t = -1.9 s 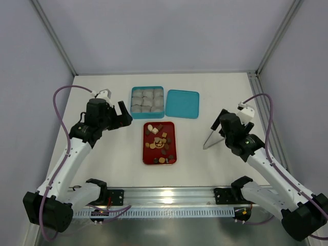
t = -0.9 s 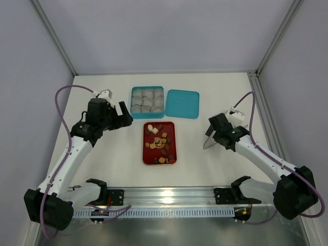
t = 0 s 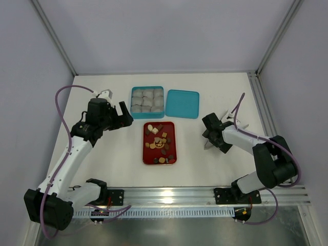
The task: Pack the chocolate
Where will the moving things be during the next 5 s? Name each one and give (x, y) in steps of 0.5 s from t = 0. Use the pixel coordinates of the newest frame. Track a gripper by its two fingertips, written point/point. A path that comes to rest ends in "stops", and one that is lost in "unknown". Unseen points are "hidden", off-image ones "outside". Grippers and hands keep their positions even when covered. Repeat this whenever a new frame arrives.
metal tongs: (222, 133) (222, 133) (221, 132) (220, 125) (216, 124) (204, 126) (189, 132) (180, 143) (180, 146) (180, 149) (180, 151)
robot's right gripper: (210, 138)/(223, 148) (212, 134)/(225, 145) (214, 134)/(222, 141) (214, 131)/(221, 135) (210, 128)/(218, 131) (205, 127)/(212, 129) (184, 135)/(191, 134) (177, 149)/(183, 148) (177, 150)/(183, 149) (177, 152)/(183, 152) (179, 155)/(184, 154)

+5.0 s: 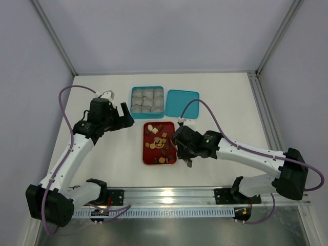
metal tongs: (180, 151) (180, 149) (175, 130) (160, 105) (150, 99) (147, 101) (146, 99) (149, 99) (166, 116) (175, 134) (178, 146)
dark brown chocolate: (169, 140) (170, 137) (164, 116) (150, 92) (142, 89) (139, 92) stops
robot's right gripper: (179, 155)/(184, 154) (180, 155)/(184, 154) (175, 136)/(179, 135) (157, 103)/(161, 102) (146, 102)/(149, 102) (145, 105)/(148, 104) (144, 103)/(149, 102) (145, 102)/(150, 101) (165, 115)/(170, 114) (177, 148)/(183, 147) (176, 151)/(183, 149)

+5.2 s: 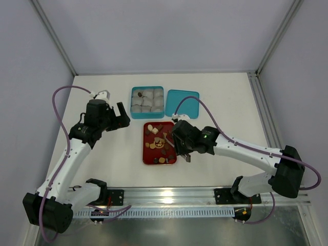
metal tongs: (178, 147) (177, 147) (176, 147) (177, 146) (177, 144) (174, 134) (164, 110) (158, 100) (156, 100) (156, 99) (163, 109)
square caramel chocolate: (165, 135) (165, 134) (166, 134) (166, 133) (167, 132) (162, 123) (155, 100) (151, 91) (150, 93) stops
robot's right gripper: (176, 151)/(182, 149) (175, 150)/(182, 148) (174, 150)/(180, 148) (175, 149)/(180, 148) (176, 148)/(180, 147) (175, 141)/(180, 140) (165, 112)/(169, 111) (157, 103)/(161, 102) (155, 103)/(159, 103) (154, 102)/(160, 101) (160, 103)/(166, 102)

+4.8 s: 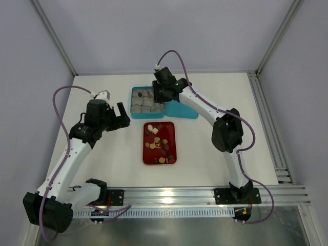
metal tongs: (157, 98) (170, 122) (179, 141) (179, 148) (179, 150) (179, 151) (177, 147) (173, 126) (167, 106) (164, 99) (163, 99)
small tan chocolate: (165, 141) (165, 141) (165, 141) (165, 141) (165, 141) (166, 141) (165, 136) (162, 115) (159, 97) (158, 91) (158, 92)
robot's right gripper: (155, 101)/(161, 100) (172, 118)/(178, 117) (178, 149)/(184, 147) (177, 152)/(183, 150) (177, 154)/(183, 152) (178, 154)/(182, 152) (177, 151)/(181, 149) (172, 136)/(176, 135) (168, 105)/(171, 104) (163, 101)/(166, 101) (163, 103)/(167, 103)

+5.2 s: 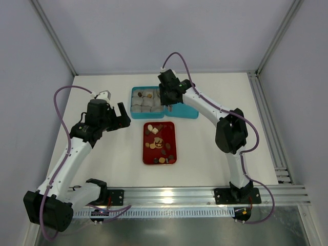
metal tongs: (163, 100) (163, 99) (166, 100) (178, 131) (182, 149) (181, 154) stops
robot's right gripper: (163, 104)/(168, 103) (162, 103)/(168, 102) (164, 103)/(169, 102) (179, 133)/(185, 131) (180, 153)/(185, 151) (178, 158)/(184, 155) stops

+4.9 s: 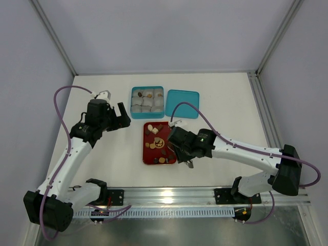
metal tongs: (180, 155) (180, 156) (180, 156) (179, 152) (177, 141) (165, 116) (151, 104) (147, 104) stops
oval brown chocolate: (170, 143) (169, 144) (169, 144) (168, 140) (166, 129) (155, 104) (141, 94) (137, 95) (137, 96) (136, 103) (136, 104)
robot's right gripper: (179, 158)/(185, 155) (179, 159)/(184, 156) (179, 159)/(184, 157) (179, 154)/(183, 152) (177, 145)/(182, 143) (165, 116)/(169, 115) (148, 106)/(152, 105) (147, 109)/(151, 108) stops

